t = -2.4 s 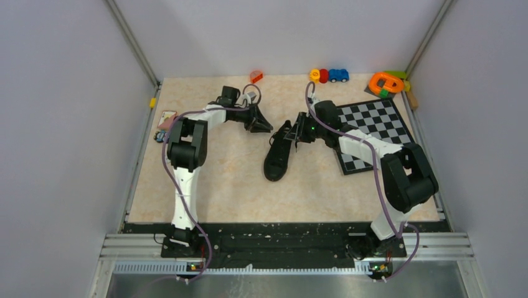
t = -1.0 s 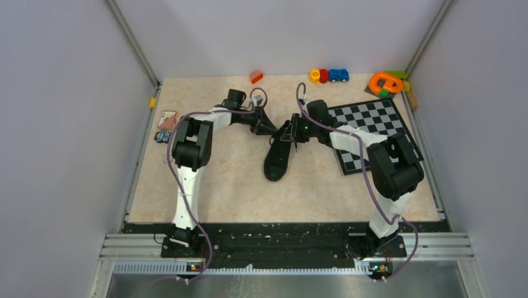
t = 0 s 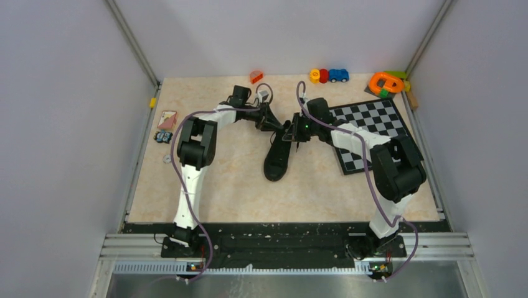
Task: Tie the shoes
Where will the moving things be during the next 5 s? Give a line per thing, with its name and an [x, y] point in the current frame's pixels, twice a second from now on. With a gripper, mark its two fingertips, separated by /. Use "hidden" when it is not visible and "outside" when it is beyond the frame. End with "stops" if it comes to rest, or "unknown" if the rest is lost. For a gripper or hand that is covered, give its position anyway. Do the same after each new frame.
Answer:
robot's left gripper: [281, 129]/[283, 127] [281, 121]/[282, 120] [282, 115]/[282, 115] [284, 113]/[285, 113] [288, 119]/[289, 120] [288, 122]/[288, 123] [287, 125]/[288, 126] [287, 129]/[287, 129] [282, 126]/[282, 126] [279, 124]/[279, 124] [271, 127]/[271, 127]

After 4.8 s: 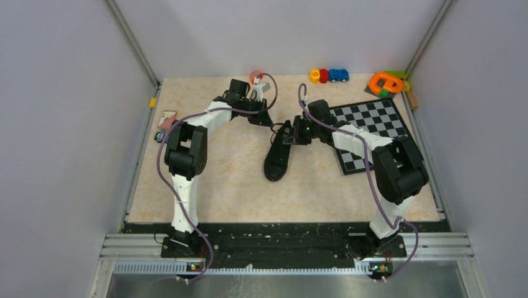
robot's left gripper: [273, 125]/[273, 125] [268, 133]/[268, 133] [268, 135]/[268, 135] [267, 139]/[267, 139] [271, 139]/[271, 139] [273, 131]/[273, 131] [275, 140]/[275, 140] [277, 138]/[277, 138] [272, 121]/[272, 121] [268, 126]/[268, 126] [273, 115]/[273, 115]
robot's right gripper: [284, 142]/[284, 142] [283, 141]/[283, 141] [280, 137]/[280, 137] [279, 136]/[279, 136] [278, 136]/[278, 136] [278, 136]/[278, 136] [279, 134]/[279, 134] [285, 140]/[285, 140] [288, 142]/[300, 146] [279, 145]/[281, 146] [256, 144]/[257, 144]

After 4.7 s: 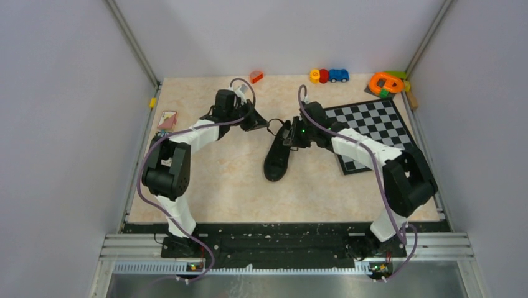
robot's left gripper: [268, 123]/[268, 123] [279, 121]/[279, 120] [261, 122]/[274, 124] [256, 139]/[264, 146] [262, 143]/[268, 151] [267, 149]/[267, 149] [237, 136]/[237, 136] [270, 131]/[274, 145] [284, 143]/[283, 147] [274, 150]/[274, 150] [264, 137]/[264, 137]
robot's right gripper: [284, 144]/[285, 144] [240, 149]/[253, 149] [291, 141]/[305, 145] [283, 127]/[290, 129] [283, 135]/[284, 136] [300, 144]/[300, 144] [303, 157]/[305, 158] [298, 159]/[308, 165] [300, 157]/[309, 164] [297, 157]/[306, 164] [299, 149]/[305, 153]

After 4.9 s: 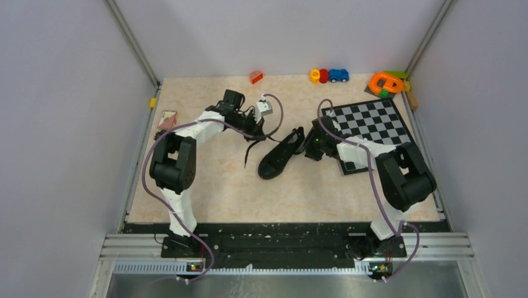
robot's left gripper: [266, 138]/[266, 138] [265, 131]/[265, 131] [253, 139]/[253, 139] [255, 141]/[255, 141] [259, 141]/[259, 141] [256, 137]/[256, 137] [258, 131]/[259, 131] [260, 129]/[260, 129] stops
robot's right gripper: [299, 149]/[305, 154] [300, 142]/[301, 143] [318, 140]/[318, 140] [320, 159]/[325, 164] [301, 137]/[303, 139] [287, 126]/[290, 128] [270, 121]/[277, 119] [259, 131]/[260, 129] [260, 132]/[261, 129] [266, 144]/[271, 138] [262, 136]/[267, 130]

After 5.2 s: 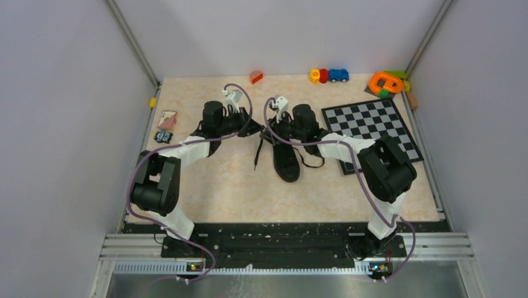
robot's left gripper: [263, 127]/[263, 127] [260, 125]/[263, 125] [254, 138]/[263, 140] [265, 138]/[277, 142] [268, 132]/[278, 137] [277, 132]/[277, 132] [277, 131]/[277, 131] [278, 131]/[278, 131] [279, 132]/[279, 132] [276, 131]/[282, 136] [276, 127]/[282, 133]
robot's right gripper: [260, 135]/[264, 131] [261, 131]/[261, 131] [265, 130]/[265, 130] [268, 129]/[268, 129] [269, 131]/[269, 131] [270, 128]/[272, 128] [270, 123]/[276, 123] [273, 121]/[279, 122] [275, 122]/[280, 123] [276, 124]/[276, 124] [275, 124]/[275, 124]

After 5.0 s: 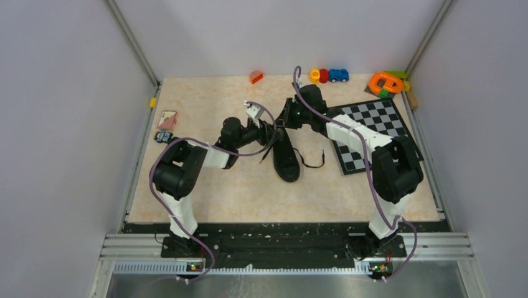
robot's left gripper: [276, 127]/[282, 132] [279, 129]/[279, 129] [279, 132]/[279, 132] [279, 136]/[279, 136] [277, 135]/[277, 135] [277, 135]/[277, 135] [270, 135]/[270, 135] [269, 131]/[269, 131] [272, 131]/[272, 131] [274, 134]/[274, 134] [276, 137]/[276, 137]
robot's right gripper: [275, 124]/[275, 124] [273, 123]/[278, 125] [301, 129]/[315, 139] [309, 150]/[313, 160] [308, 157]/[310, 165] [307, 166]/[307, 166] [324, 130]/[324, 130] [325, 132]/[325, 132] [303, 125]/[303, 125] [304, 138]/[304, 138] [298, 160]/[298, 160]

